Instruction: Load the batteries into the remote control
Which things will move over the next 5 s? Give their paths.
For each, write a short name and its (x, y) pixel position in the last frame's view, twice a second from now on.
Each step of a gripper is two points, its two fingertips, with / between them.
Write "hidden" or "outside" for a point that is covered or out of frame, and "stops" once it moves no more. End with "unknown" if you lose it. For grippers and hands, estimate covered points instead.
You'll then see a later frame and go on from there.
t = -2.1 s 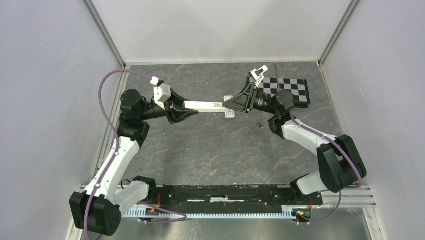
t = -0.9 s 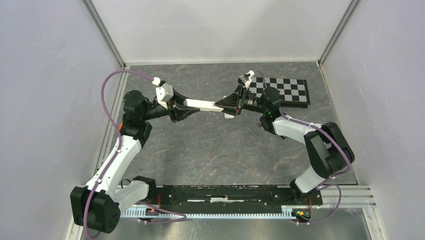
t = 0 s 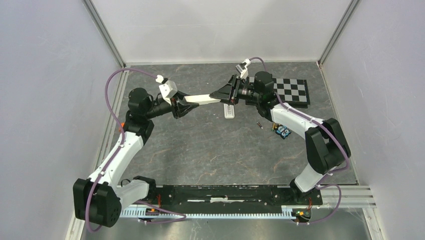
long white remote control: (203, 99) (209, 111) (205, 99) (198, 94) (201, 90) (202, 89) (205, 96) (208, 102) (209, 107) (209, 110) (201, 96)
white remote back cover: (203, 98) (209, 110) (205, 98) (198, 93) (201, 89) (202, 89) (205, 95) (208, 102) (209, 107) (209, 110) (201, 96)
robot's left gripper: (198, 99)/(200, 105) (204, 109)/(206, 114) (199, 100)/(202, 104) (192, 94)/(196, 99) (195, 91)/(200, 95) (196, 89)/(201, 93) (190, 94)/(203, 102) (204, 93)/(210, 94) (208, 100)/(210, 100) (209, 97)/(211, 97) (192, 83)/(195, 81)
robot's right gripper: (209, 97)/(211, 100) (210, 105)/(215, 107) (216, 88)/(220, 96) (214, 80)/(221, 90) (205, 83)/(211, 93) (201, 82)/(202, 85) (212, 76)/(213, 77) (208, 104)/(208, 102) (207, 108)/(207, 106) (205, 111)/(205, 109) (205, 103)/(214, 89)

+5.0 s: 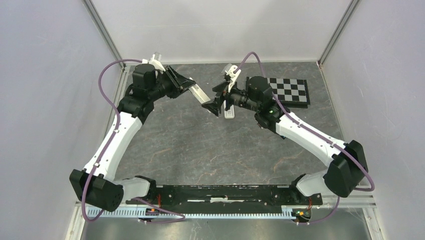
long white remote control: (201, 95) (200, 98) (203, 96) (207, 106) (206, 109) (206, 107) (205, 105) (204, 102) (203, 98) stops
white remote back cover: (201, 95) (200, 98) (203, 96) (207, 105) (206, 109) (206, 107) (205, 104) (205, 102) (204, 97) stops
robot's left gripper: (191, 85)/(195, 82) (189, 88)/(192, 85) (179, 86)/(189, 83) (194, 95)/(196, 106) (200, 103)/(199, 112) (200, 103)/(200, 109) (200, 101)/(200, 107) (198, 98)/(199, 103) (197, 93)/(198, 99) stops
robot's right gripper: (203, 103)/(212, 89) (196, 99)/(204, 89) (200, 98)/(203, 94) (206, 108)/(206, 104) (204, 111)/(204, 106) (203, 110)/(203, 105) (204, 108)/(204, 103) (223, 104)/(226, 98) (221, 97)/(222, 101) (214, 96)/(211, 102) (215, 98)/(213, 100)

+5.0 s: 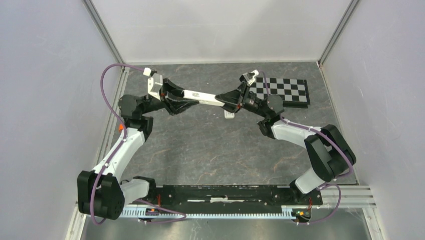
long white remote control: (203, 99) (203, 99) (200, 96) (199, 98) (199, 99) (196, 101) (195, 106) (193, 119) (194, 115) (199, 115) (201, 116)
white remote back cover: (204, 97) (204, 98) (201, 94) (200, 97) (200, 97) (201, 97) (205, 96) (219, 103) (233, 133) (235, 137) (235, 137)
robot's left gripper: (197, 93)/(198, 99) (197, 94)/(198, 99) (194, 90)/(195, 95) (194, 92)/(195, 98) (194, 93)/(196, 98) (193, 95)/(195, 101) (192, 99)/(195, 103) (190, 115)/(193, 119) (189, 111)/(192, 115) (195, 108)/(196, 113) (197, 110)/(197, 116)
robot's right gripper: (215, 98)/(213, 100) (216, 98)/(215, 101) (220, 98)/(220, 102) (222, 96)/(221, 101) (216, 97)/(215, 101) (216, 99)/(215, 101) (219, 96)/(219, 96) (234, 112)/(234, 112) (244, 134)/(253, 137) (226, 115)/(235, 104) (208, 126)/(208, 106)

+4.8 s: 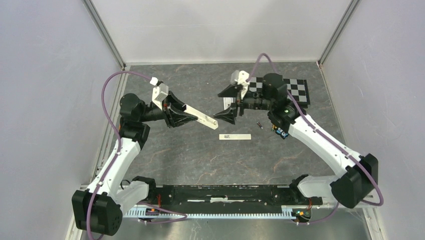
long white remote control: (201, 117) (201, 113) (203, 93) (196, 89) (191, 88) (190, 92) (190, 98) (194, 101) (196, 103) stops
robot's left gripper: (197, 111)/(197, 116) (197, 110)/(197, 116) (190, 92)/(196, 104) (191, 88)/(197, 89) (192, 89)/(196, 87) (193, 89)/(195, 88) (190, 92)/(193, 91) (197, 96)/(199, 97) (198, 97)/(200, 98) (200, 99)/(202, 100) (201, 99)/(202, 100)
robot's right gripper: (214, 116)/(217, 97) (206, 125)/(206, 113) (207, 111)/(208, 107) (196, 100)/(200, 96) (195, 100)/(199, 97) (195, 105)/(199, 101) (223, 101)/(235, 95) (264, 120)/(274, 118) (266, 123)/(271, 122) (263, 121)/(264, 121) (256, 122)/(256, 122)

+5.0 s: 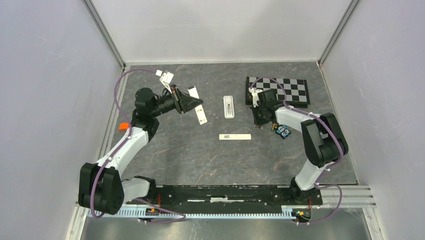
small dark battery: (260, 126) (259, 129) (258, 130) hidden (253, 117) (247, 110) (247, 108) (249, 111) (250, 113) hidden hidden
robot's right gripper: (255, 123)/(256, 123) (254, 128)/(255, 127) (258, 119)/(266, 119) (259, 129)/(267, 132) (257, 127)/(265, 130) (248, 110)/(260, 116) (247, 105)/(261, 113) (251, 109)/(257, 112) (254, 112)/(254, 112) stops

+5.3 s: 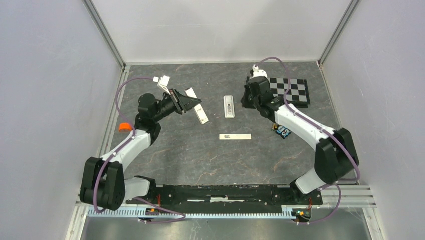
long white remote control: (197, 106) (200, 95) (200, 92) (199, 90) (199, 90) (199, 90) (198, 89) (198, 89) (198, 86) (197, 81) (195, 78)
small dark battery: hidden hidden hidden hidden hidden (205, 99) (205, 99) hidden (204, 95) (203, 90) (203, 87)
robot's left gripper: (199, 100)/(200, 100) (203, 89)/(204, 88) (204, 87)/(204, 85) (203, 84)/(204, 83) (203, 85)/(204, 84) (203, 84)/(204, 83) (203, 84)/(203, 82) (201, 83)/(202, 82) (200, 80)/(201, 78) (197, 75)/(198, 73) (197, 72)/(198, 70)
robot's right gripper: (242, 101)/(242, 101) (215, 89)/(215, 89) (203, 95)/(203, 95) (201, 95)/(201, 95) (204, 90)/(204, 90) (202, 93)/(202, 93) (202, 95)/(203, 94) (201, 95)/(209, 89) (211, 77)/(226, 81) (202, 85)/(212, 94) (198, 82)/(208, 92)

